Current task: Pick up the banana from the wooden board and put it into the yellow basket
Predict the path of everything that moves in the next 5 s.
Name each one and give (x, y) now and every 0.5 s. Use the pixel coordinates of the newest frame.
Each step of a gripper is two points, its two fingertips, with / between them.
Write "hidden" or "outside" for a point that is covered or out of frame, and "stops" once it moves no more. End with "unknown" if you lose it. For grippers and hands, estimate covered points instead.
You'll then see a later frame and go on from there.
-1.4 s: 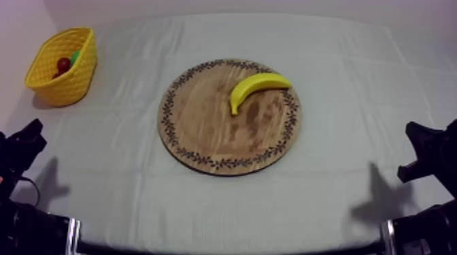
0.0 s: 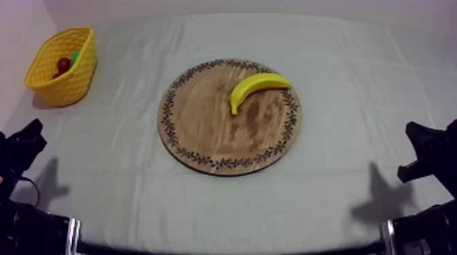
left gripper: (36, 119)/(41, 125) (36, 119)/(41, 125) (36, 117)/(40, 123) (36, 86)/(39, 92) (54, 13)/(53, 21) outside (224, 14)/(232, 6) (258, 38)/(268, 31) (258, 66)/(269, 57) (258, 88)/(266, 75) (260, 96)/(264, 81)

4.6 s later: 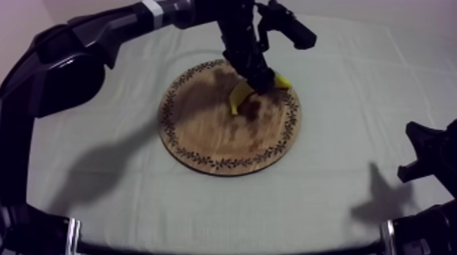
yellow banana: (256, 86) (257, 88) (266, 86) (202, 24) (112, 2) (65, 8) (56, 19) hidden hidden hidden hidden
left gripper: (258, 93)/(265, 78) (261, 97)/(264, 81) (266, 93)/(271, 79) (201, 26)/(207, 19) outside (56, 11)/(70, 7) (42, 30)/(56, 24) (36, 28)/(54, 20) (26, 31)/(39, 30) (20, 50)/(24, 63) (38, 125)/(49, 145)

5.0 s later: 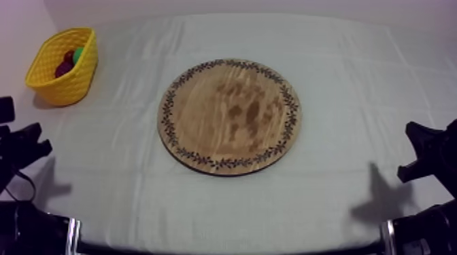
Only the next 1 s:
left gripper: (38, 125)/(49, 145) (38, 120)/(49, 145) (36, 117)/(40, 123)

